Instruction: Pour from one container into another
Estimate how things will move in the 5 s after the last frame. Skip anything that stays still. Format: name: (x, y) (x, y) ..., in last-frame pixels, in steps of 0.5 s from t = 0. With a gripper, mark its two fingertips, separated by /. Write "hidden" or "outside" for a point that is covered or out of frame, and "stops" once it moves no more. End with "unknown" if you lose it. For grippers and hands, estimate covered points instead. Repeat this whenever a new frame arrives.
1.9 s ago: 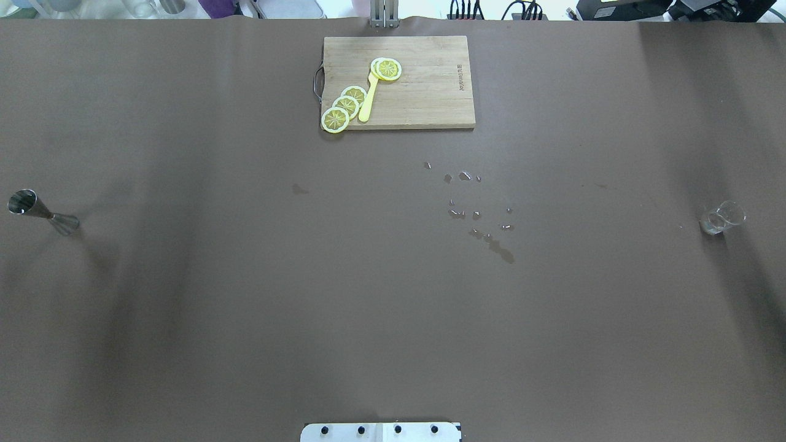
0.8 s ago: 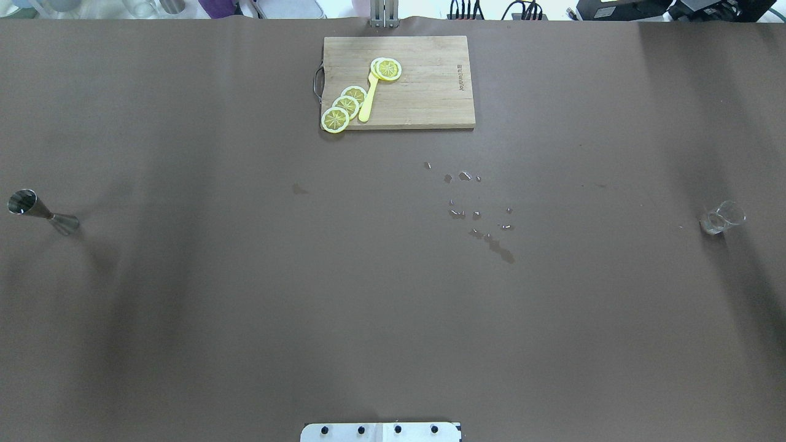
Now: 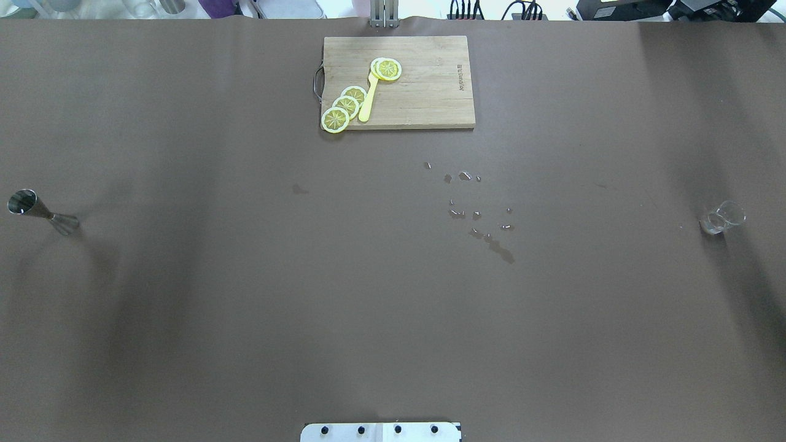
robot's left gripper: outside outside outside outside outside outside outside/(24, 92) outside/(42, 133) outside/(26, 155) outside/(27, 172) outside/(40, 200)
robot's right gripper: outside outside outside outside outside (781, 213)/outside (775, 223)/(784, 186) (775, 231)/(777, 191) (768, 244)/(765, 205) (754, 235)/(753, 197) (751, 236)/(752, 198)

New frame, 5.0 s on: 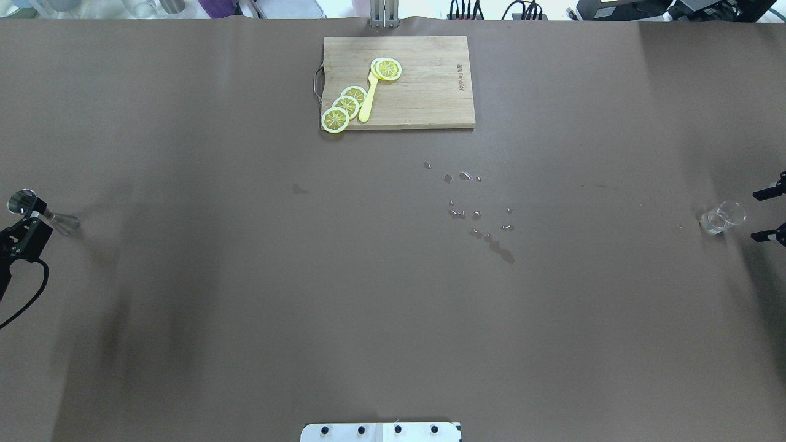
robot's left gripper: outside/(40, 199) outside/(27, 207) outside/(19, 198) outside/(34, 186) (1, 193)/(52, 185) (8, 195)/(58, 188) (17, 198)/(65, 190) (19, 201)/(66, 193) stops
robot's right gripper: (751, 236)/(752, 198) (738, 239)/(742, 202) (728, 239)/(734, 202) (720, 230)/(729, 194) (712, 235)/(721, 199) (708, 234)/(717, 199) (704, 233)/(713, 197) (707, 235)/(716, 199) stops

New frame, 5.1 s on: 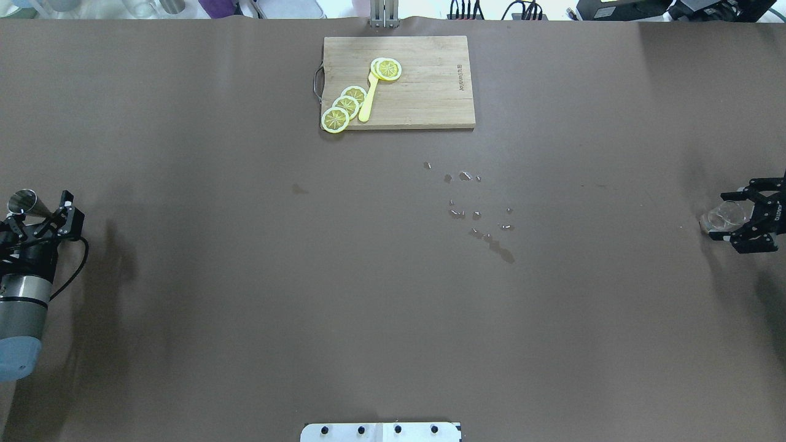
steel jigger: (44, 212) (44, 212) (45, 212) (45, 210) (51, 204) (62, 196) (93, 189) (141, 186) (191, 177) (248, 163) (307, 148)
small clear glass cup: (722, 219) (722, 219) (722, 218) (721, 217) (718, 216) (712, 212) (700, 192) (679, 165) (661, 151) (635, 143) (598, 131)
robot's left gripper: (25, 202)/(70, 194) (40, 201)/(68, 196) (52, 199)/(62, 197) (53, 198)/(63, 196) (60, 192)/(70, 190) (72, 184)/(82, 183) (106, 180)/(116, 180) (158, 183)/(168, 183) (201, 177)/(211, 179) (260, 159)/(270, 164) (328, 141)/(335, 149)
robot's right gripper: (709, 234)/(719, 198) (708, 236)/(719, 200) (706, 235)/(716, 203) (704, 232)/(711, 209) (701, 228)/(707, 209) (697, 223)/(702, 204) (686, 209)/(690, 189) (656, 179)/(661, 160) (646, 168)/(652, 149) (616, 162)/(624, 142) (580, 155)/(589, 135)

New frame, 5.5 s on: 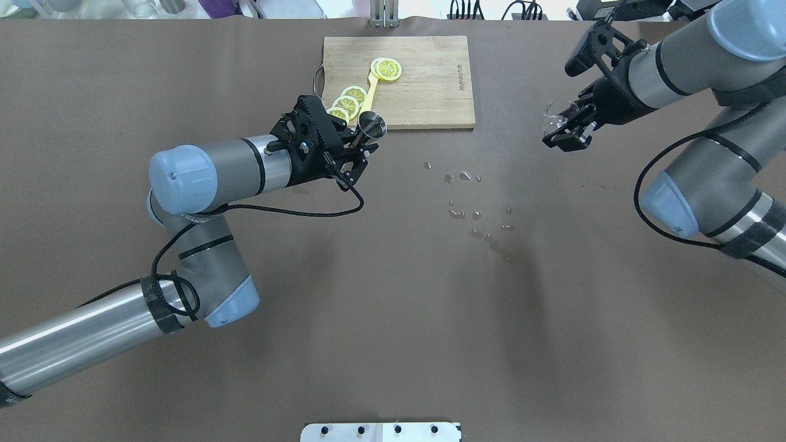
steel jigger: (370, 131) (402, 127) (423, 127) (436, 132) (444, 141) (450, 147) stops
small clear glass cup: (559, 119) (542, 124) (532, 127) (521, 133) (508, 140) (498, 147) (493, 154) (491, 156) hidden hidden hidden
robot's left gripper: (372, 137)/(376, 147) (402, 136)/(405, 146) (425, 135)/(428, 145) (440, 145)/(442, 155) (452, 158)/(455, 167) (454, 158)/(456, 168) (455, 157)/(458, 166) stops
robot's right gripper: (544, 144)/(555, 124) (529, 147)/(541, 128) (521, 148)/(534, 129) (511, 155)/(524, 136) (500, 160)/(514, 141) (489, 170)/(502, 150) (483, 176)/(495, 155) (483, 177)/(495, 156) (480, 171)/(493, 150) stops

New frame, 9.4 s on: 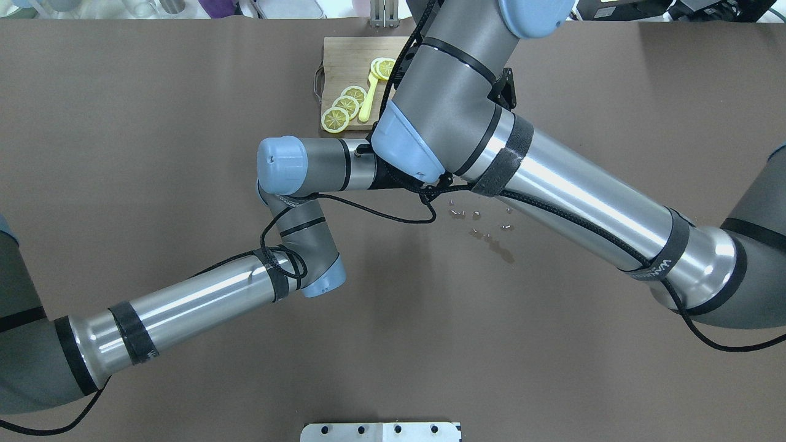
steel jigger: hidden hidden hidden hidden (462, 153) (461, 152) (442, 149) (403, 148) (363, 148) (316, 145) (257, 154)
small clear glass cup: hidden hidden hidden hidden (528, 130) (552, 130) (591, 137) (625, 152) (659, 166) (679, 179) (694, 184)
robot's left gripper: (464, 160)/(466, 170) (465, 161)/(467, 171) (466, 163)/(468, 173) (466, 163)/(469, 173) (466, 163)/(469, 173) (467, 160)/(470, 170) (459, 155)/(462, 165) (423, 150)/(426, 160) (382, 154)/(385, 164) (333, 150)/(338, 159) (279, 153)/(286, 160)
robot's right gripper: (495, 168)/(506, 145) (495, 166)/(506, 143) (494, 163)/(504, 139) (504, 162)/(514, 137) (522, 153)/(531, 128) (554, 154)/(561, 130) (591, 163)/(597, 140) (631, 178)/(636, 154) (649, 188)/(655, 166) (659, 196)/(666, 176) (671, 194)/(680, 176)

